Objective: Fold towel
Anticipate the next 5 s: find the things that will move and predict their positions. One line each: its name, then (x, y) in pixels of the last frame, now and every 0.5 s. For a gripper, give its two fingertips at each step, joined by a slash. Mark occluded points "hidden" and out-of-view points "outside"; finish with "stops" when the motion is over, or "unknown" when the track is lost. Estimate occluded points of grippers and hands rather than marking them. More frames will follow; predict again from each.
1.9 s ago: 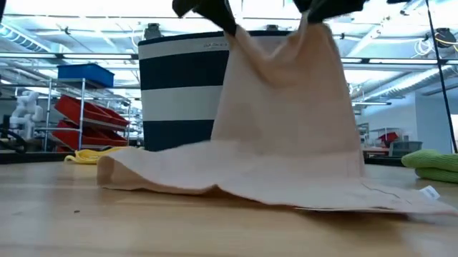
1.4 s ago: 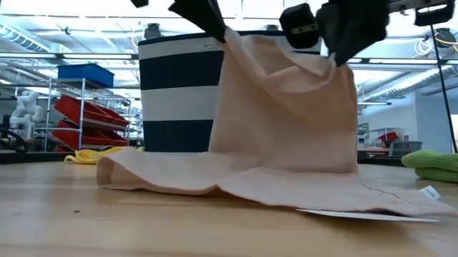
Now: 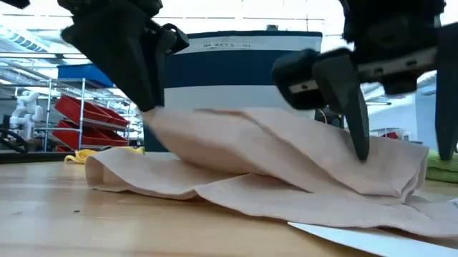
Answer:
pink towel: (283, 171) (282, 172) (281, 172) (281, 173) (281, 173) (280, 172) (276, 170) (269, 166) (262, 161) (256, 162) (253, 166)
robot's left gripper: (162, 99)/(151, 97) (140, 95)/(127, 94) (130, 149)/(119, 153) (149, 115)/(137, 114) (146, 125)/(132, 120) (153, 126)/(143, 123) (140, 124)/(140, 124) (109, 117)/(109, 117) (154, 51)/(154, 51) (155, 88)/(154, 80) (175, 87)/(171, 87)
robot's right gripper: (438, 152)/(367, 154) (378, 78)/(332, 81) (326, 137)/(301, 135) (323, 179)/(297, 176) (320, 182)/(295, 179) (316, 180)/(290, 177) (302, 179)/(282, 176) (289, 180)/(274, 175) (280, 178)/(268, 174) stops

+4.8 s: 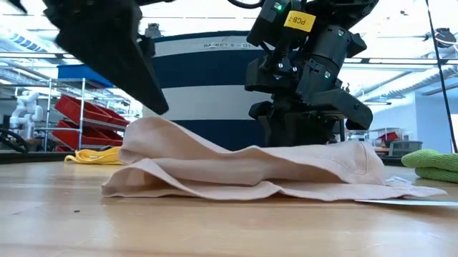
robot's left gripper: (169, 100)/(165, 96) (202, 72)/(200, 72) (227, 77)/(224, 78) (195, 18)/(190, 14) (148, 26)/(142, 20) (120, 75)/(109, 66) (112, 122)/(96, 114) (127, 160)/(109, 157) (148, 140)/(131, 136) (143, 145)/(124, 142) (132, 147)/(129, 146)
robot's right gripper: (278, 178)/(267, 173) (273, 175)/(262, 171) (275, 176)/(263, 172) (273, 175)/(262, 171) (273, 174)/(261, 171) (268, 173)/(258, 170) (246, 130)/(237, 132) (231, 140)/(219, 141) (224, 152)/(214, 153) (219, 167)/(210, 167) (214, 163)/(206, 163)

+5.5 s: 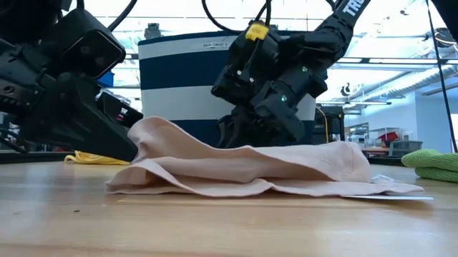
pink towel: (248, 165) (233, 167) (237, 164) (236, 162) (232, 161) (232, 161) (234, 162) (235, 159) (235, 148) (239, 139) (243, 139)
robot's left gripper: (135, 144)/(134, 144) (112, 148)/(112, 148) (122, 167)/(122, 167) (143, 131)/(143, 131) (149, 112)/(149, 112) (142, 134)/(142, 134) (150, 133)/(150, 133) (169, 115)/(169, 115) (199, 58)/(199, 58) (204, 50)/(204, 50) (205, 55)/(205, 55)
robot's right gripper: (213, 172)/(207, 171) (209, 179)/(208, 175) (213, 182)/(211, 179) (213, 182)/(211, 180) (213, 182)/(212, 180) (222, 163)/(218, 161) (254, 147)/(241, 145) (276, 150)/(259, 145) (281, 175)/(267, 167) (293, 142)/(288, 136) (311, 95)/(308, 93)

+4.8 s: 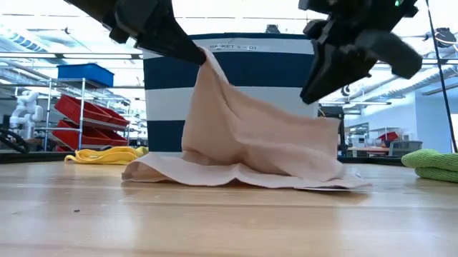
pink towel: (247, 137) (235, 143) (235, 144) (236, 145) (237, 145) (238, 144) (238, 144) (238, 145) (236, 145) stops
robot's left gripper: (204, 53)/(204, 53) (205, 57)/(205, 57) (209, 61)/(209, 61) stops
robot's right gripper: (306, 102)/(303, 100) (333, 104)/(327, 103) (379, 151)/(366, 149) (325, 175)/(318, 172) (319, 177)/(314, 174) (318, 181)/(318, 181) (324, 148)/(324, 148) (329, 178)/(320, 173) (327, 178)/(321, 176) (320, 170)/(315, 168) (311, 164)/(307, 162)

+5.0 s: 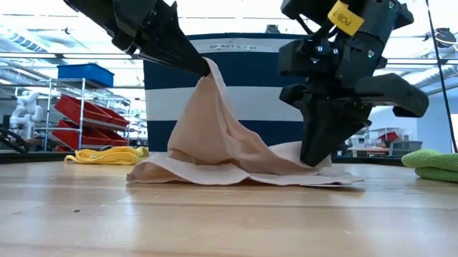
pink towel: (233, 145) (233, 145) (233, 145) (235, 146) (237, 149) (242, 157) (246, 162) (247, 163) (261, 163) (279, 151) (276, 169)
robot's left gripper: (209, 63)/(209, 63) (209, 64)/(209, 64) (209, 64)/(209, 64) (209, 65)/(209, 65) (202, 79)/(203, 79) (166, 92)/(163, 88) (144, 90)/(131, 80) (189, 163)/(185, 166) (182, 199)/(180, 206) (182, 204)/(180, 212) (184, 205)/(181, 212)
robot's right gripper: (311, 164)/(307, 162) (319, 179)/(315, 177) (314, 177)/(314, 177) (310, 146)/(310, 146) (315, 146)/(315, 146) (316, 146)/(316, 146) (316, 146)/(316, 146) (316, 146)/(316, 146) (324, 146)/(324, 146) (330, 84)/(330, 84) (365, 76)/(365, 77)

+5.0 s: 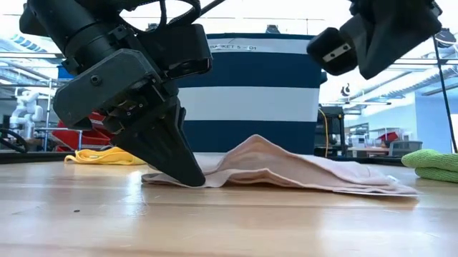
pink towel: (276, 169) (269, 169) (265, 170) (278, 173) (294, 175) (304, 176) (304, 176) (303, 178) (296, 173) (295, 147) (301, 119)
robot's left gripper: (184, 205)/(181, 212) (187, 192)/(185, 198) (184, 169)/(181, 172) (188, 120)/(185, 118) (196, 130)/(195, 130) (186, 138)/(186, 139) (192, 134)/(192, 134) (198, 130)/(198, 129) (200, 129)/(200, 128) (203, 146)/(204, 147) (254, 124)/(259, 121)
robot's right gripper: (365, 76)/(365, 77) (351, 133)/(338, 136) (351, 179)/(329, 177) (359, 190)/(350, 189) (419, 190)/(395, 191) (404, 143)/(363, 148) (343, 117)/(309, 127) (312, 189)/(287, 183) (296, 193)/(292, 190) (289, 113)/(289, 113) (269, 34)/(269, 34)

